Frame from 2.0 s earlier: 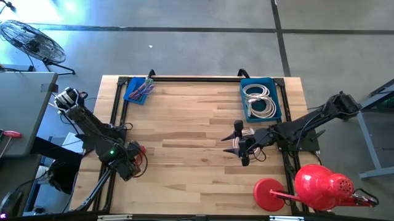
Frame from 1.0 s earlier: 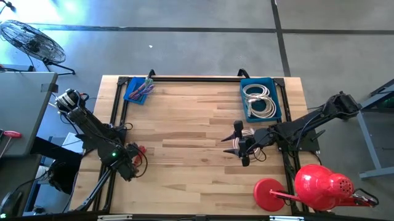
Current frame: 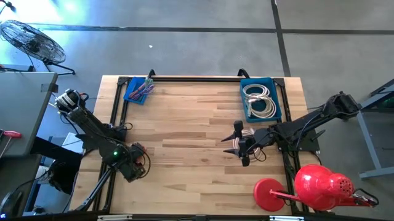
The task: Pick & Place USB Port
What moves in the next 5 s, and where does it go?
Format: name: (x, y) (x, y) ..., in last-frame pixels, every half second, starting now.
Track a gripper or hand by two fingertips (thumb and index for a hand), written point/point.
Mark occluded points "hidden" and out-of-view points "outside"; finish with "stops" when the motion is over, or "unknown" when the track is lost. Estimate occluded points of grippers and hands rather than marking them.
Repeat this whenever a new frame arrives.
red cable bundle: (136, 158) (136, 159) (136, 159) (136, 160) (143, 145) (150, 130) (155, 121) stops
robot's left gripper: (134, 158)/(140, 167) (131, 156)/(139, 163) (134, 155)/(140, 161) (138, 157)/(138, 158) (145, 144)/(146, 145) (139, 111)/(140, 112) (150, 113)/(150, 113) (155, 115)/(156, 117) (152, 110)/(157, 116) (154, 118)/(158, 124) (155, 122)/(158, 126)
robot's right gripper: (223, 151)/(221, 142) (223, 151)/(221, 142) (223, 151)/(221, 142) (223, 151)/(221, 142) (223, 151)/(221, 142) (223, 151)/(221, 142) (225, 151)/(223, 142) (226, 155)/(224, 146) (228, 159)/(226, 150) stops

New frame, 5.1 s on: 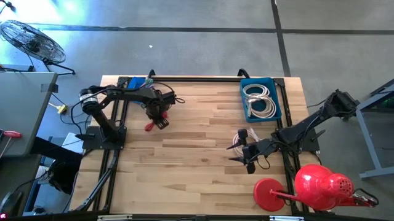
red cable bundle: (156, 122) (156, 123) (159, 110) (148, 91) (141, 76) (142, 79) (143, 82) (143, 86) (143, 87) (143, 87) hidden
robot's left gripper: (154, 123)/(156, 126) (156, 123)/(157, 125) (160, 109)/(160, 110) (148, 90)/(148, 91) (141, 77)/(142, 77) (142, 79)/(142, 79) (143, 88)/(144, 89) (146, 89)/(147, 90) (141, 86)/(144, 88) (144, 74)/(148, 79) (173, 107)/(172, 113)
robot's right gripper: (229, 159)/(226, 150) (229, 159)/(227, 150) (229, 159)/(226, 150) (229, 157)/(227, 148) (229, 155)/(227, 146) (229, 152)/(228, 143) (229, 152)/(228, 143) (229, 152)/(228, 143) (229, 152)/(228, 143) (229, 150)/(228, 142) (232, 143)/(233, 135)

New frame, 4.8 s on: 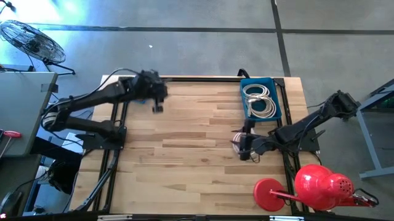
coiled white cable: (246, 144) (246, 144) (246, 145) (246, 147) (246, 149) (245, 152) (239, 147) (233, 143) (229, 142) (224, 142) (233, 130)
robot's left gripper: (168, 85)/(169, 91) (175, 125)/(172, 131) (172, 132)/(169, 137) (166, 134)/(164, 140) (165, 136)/(163, 142) (166, 136)/(163, 142) (168, 136)/(167, 142) (184, 128)/(184, 135) (187, 138)/(185, 145) (187, 132)/(186, 135) (177, 131)/(177, 131)
robot's right gripper: (229, 141)/(230, 132) (236, 156)/(237, 148) (244, 152)/(247, 145) (243, 158)/(245, 151) (241, 158)/(243, 151) (240, 164)/(241, 157) (238, 158)/(238, 158) (230, 157)/(230, 156) (228, 156)/(228, 156) (224, 156)/(224, 156) (221, 157)/(221, 157)

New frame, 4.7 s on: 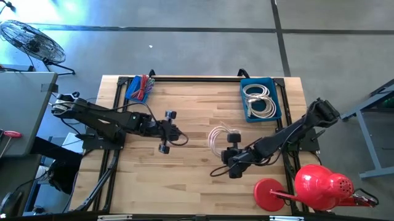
coiled white cable: (222, 141) (240, 122) (256, 105) (263, 102) stops
robot's left gripper: (183, 133)/(183, 133) (167, 126)/(167, 126) (144, 118)/(144, 118) (145, 121)/(145, 121) (145, 121)/(145, 121) (145, 121)/(145, 121) (145, 122)/(145, 122) (144, 122)/(144, 122) (148, 136)/(148, 136) (152, 147)/(152, 147) (152, 148)/(152, 148)
robot's right gripper: (222, 156)/(222, 155) (228, 148)/(228, 147) (250, 119)/(250, 119) (257, 110)/(258, 110) (256, 109)/(257, 109) (254, 111)/(255, 110) (253, 112)/(255, 111) (247, 111)/(252, 105) (244, 120)/(245, 111) (246, 135)/(244, 123) (245, 133)/(244, 122)

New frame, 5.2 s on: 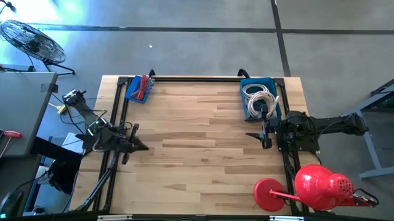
robot's left gripper: (150, 149)/(150, 149) (143, 157)/(143, 157) (138, 164)/(138, 164) (142, 160)/(142, 160) (141, 161)/(141, 161) (147, 153)/(147, 153) (151, 146)/(151, 146) (152, 145)/(152, 145) (152, 145)/(152, 145) stops
robot's right gripper: (245, 133)/(244, 121) (246, 130)/(246, 118) (247, 128)/(247, 116) (245, 129)/(245, 117) (244, 129)/(244, 118) (244, 129)/(244, 117) (245, 132)/(244, 120) (250, 128)/(249, 116) (253, 131)/(252, 119) (247, 125)/(248, 114) (246, 125)/(247, 114)

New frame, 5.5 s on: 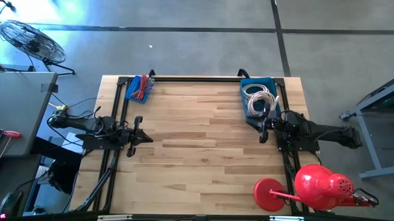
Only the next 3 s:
human hand: outside outside outside outside outside (0, 215)/(2, 207) (0, 205)/(7, 197)

